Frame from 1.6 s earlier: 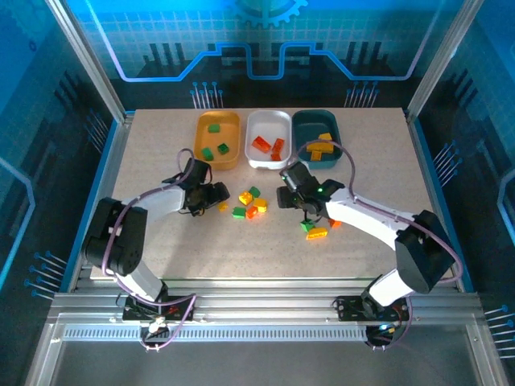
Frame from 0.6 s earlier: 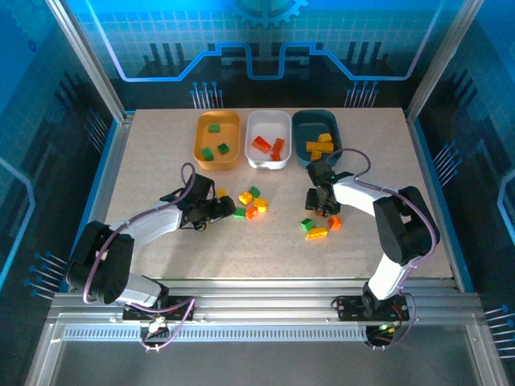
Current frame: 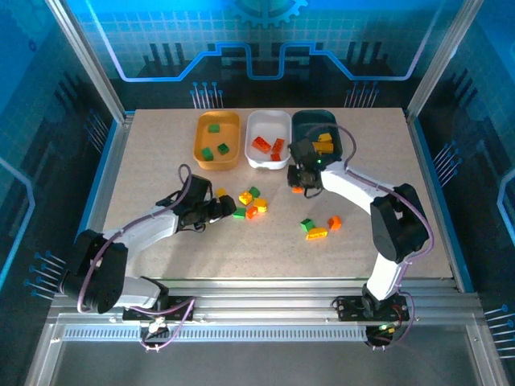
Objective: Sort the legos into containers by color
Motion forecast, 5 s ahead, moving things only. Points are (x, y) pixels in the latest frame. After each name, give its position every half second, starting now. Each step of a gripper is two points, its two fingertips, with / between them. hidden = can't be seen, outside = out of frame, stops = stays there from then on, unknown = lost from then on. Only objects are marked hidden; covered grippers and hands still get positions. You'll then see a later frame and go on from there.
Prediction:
small orange lego brick: (297, 188) (279, 174) (261, 159) (254, 154) stops
orange lego brick: (335, 222) (335, 222) (335, 222) (335, 224) (336, 224) (335, 224) (304, 189) (274, 153) (268, 152) stops
robot's left gripper: (211, 219)/(232, 209) (220, 234)/(241, 225) (231, 234)/(252, 227) (251, 232)/(272, 227) (248, 232)/(269, 228) (247, 233)/(269, 230) (229, 219)/(251, 211) (206, 233)/(226, 220) (209, 236)/(229, 222) stops
robot's right gripper: (294, 179)/(302, 180) (269, 142)/(282, 144) (308, 180)/(328, 183) (332, 220)/(350, 224) (331, 218)/(343, 222) (329, 221)/(340, 225) (313, 185)/(320, 186) (270, 144)/(281, 145) (263, 188)/(283, 187) (253, 200)/(271, 200) (257, 205)/(267, 206)

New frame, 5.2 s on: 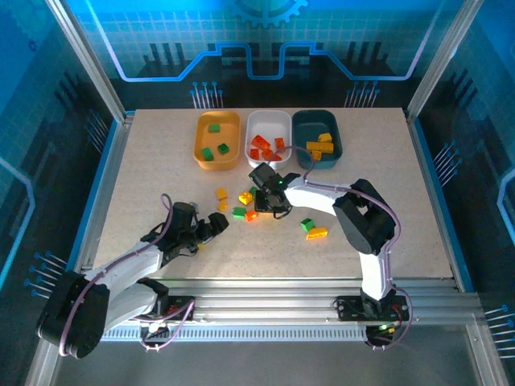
yellow lego brick: (263, 207) hidden (325, 144) hidden (322, 143) (322, 143) (322, 143) hidden (322, 143) stops
rounded orange lego brick: (251, 216) (251, 216) (251, 216) (251, 216) (251, 216) hidden hidden hidden hidden (274, 154) hidden
robot's left gripper: (207, 237)/(226, 223) (209, 239)/(231, 225) (211, 237)/(234, 225) (219, 229)/(241, 217) (187, 233)/(205, 215) (182, 242)/(199, 225) (190, 244)/(205, 226) (202, 243)/(223, 231) (206, 239)/(226, 228) (190, 234)/(206, 217) (191, 236)/(208, 220)
robot's right gripper: (261, 206)/(271, 206) (296, 180)/(306, 181) (319, 142)/(329, 146) (310, 151)/(330, 156) (245, 219)/(263, 214) (246, 216)/(256, 212) (261, 188)/(270, 185) (266, 147)/(282, 148) (254, 187)/(269, 184) (232, 211)/(248, 206) (242, 211)/(252, 207)

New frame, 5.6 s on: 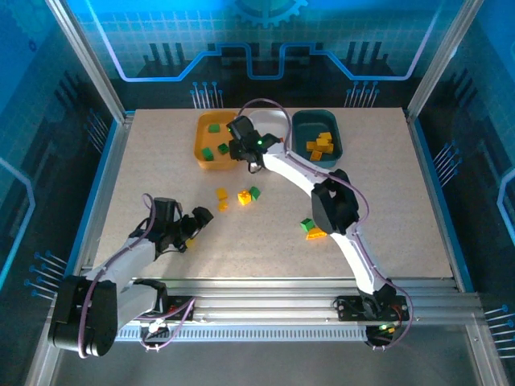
long yellow lego brick: (316, 233) (316, 233) (316, 233) hidden hidden hidden (316, 234) hidden hidden (306, 150) (303, 151)
robot's left gripper: (196, 237)/(212, 219) (206, 237)/(221, 219) (211, 235)/(227, 220) (233, 238)/(251, 229) (237, 237)/(254, 228) (241, 231)/(259, 221) (242, 232)/(259, 222) (241, 231)/(259, 221) (239, 225)/(257, 216) (209, 225)/(227, 212) (210, 226)/(228, 213)
robot's right gripper: (235, 149)/(245, 148) (221, 141)/(239, 138) (259, 171)/(279, 167) (304, 232)/(333, 230) (309, 237)/(332, 235) (310, 232)/(327, 230) (307, 230)/(332, 228) (309, 231)/(325, 230) (309, 183)/(326, 184) (305, 147)/(319, 150) (310, 159)/(335, 164)

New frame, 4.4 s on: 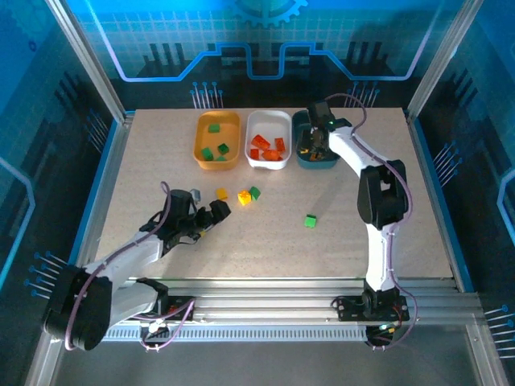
green lego brick: (311, 221) (311, 221) hidden hidden hidden hidden hidden (230, 154) stops
robot's left gripper: (210, 224)/(228, 211) (210, 227)/(228, 214) (212, 227)/(230, 214) (211, 231)/(229, 218) (205, 229)/(218, 210) (203, 232)/(216, 214) stops
robot's right gripper: (303, 146)/(318, 149) (307, 152)/(330, 157) (294, 213)/(317, 215) (296, 217)/(307, 218) (256, 184)/(265, 184) (223, 159)/(232, 157) (220, 152)/(238, 148) (253, 184)/(265, 181) (230, 196)/(243, 191) (224, 203)/(239, 196) (231, 206)/(244, 198)

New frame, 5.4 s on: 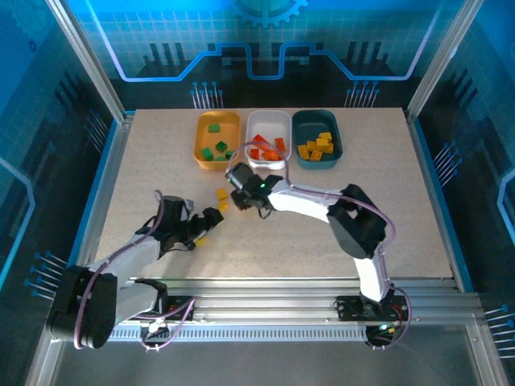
yellow lego brick: hidden hidden (246, 203) (246, 203) hidden hidden (314, 142) (303, 129) stops
robot's left gripper: (206, 235)/(222, 220) (207, 220)/(231, 210) (200, 222)/(221, 209) (191, 226)/(211, 210) (194, 226)/(213, 211) (199, 219)/(221, 208) (208, 213)/(229, 204) (209, 212)/(225, 204) (209, 212)/(224, 205) (208, 209)/(223, 206) (212, 204)/(222, 204)
robot's right gripper: (240, 197)/(249, 192) (305, 146)/(314, 147) (244, 192)/(262, 186) (236, 199)/(248, 193) (238, 206)/(247, 201) (264, 169)/(272, 167) (311, 132)/(323, 135) (317, 162)/(335, 167) (316, 186)/(335, 190) (313, 189)/(331, 192) (313, 189)/(331, 192)

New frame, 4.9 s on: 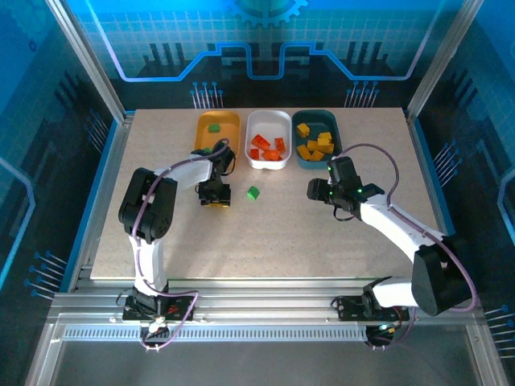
small yellow lego brick: (218, 203) (218, 203) hidden hidden hidden hidden hidden (307, 156) stops
robot's left gripper: (211, 205)/(223, 205) (213, 204)/(222, 204) (217, 198)/(226, 198) (237, 180)/(247, 180) (280, 161)/(288, 161) (302, 148)/(309, 148) (303, 144)/(320, 142) (241, 172)/(266, 170) (214, 184)/(233, 183) (216, 190)/(231, 191) (220, 187)/(232, 187)
robot's right gripper: (313, 189)/(331, 192) (313, 188)/(330, 192) (312, 188)/(330, 192) (314, 189)/(332, 193) (332, 189)/(349, 196) (334, 188)/(350, 196) (334, 186)/(350, 194) (329, 188)/(345, 196) stops

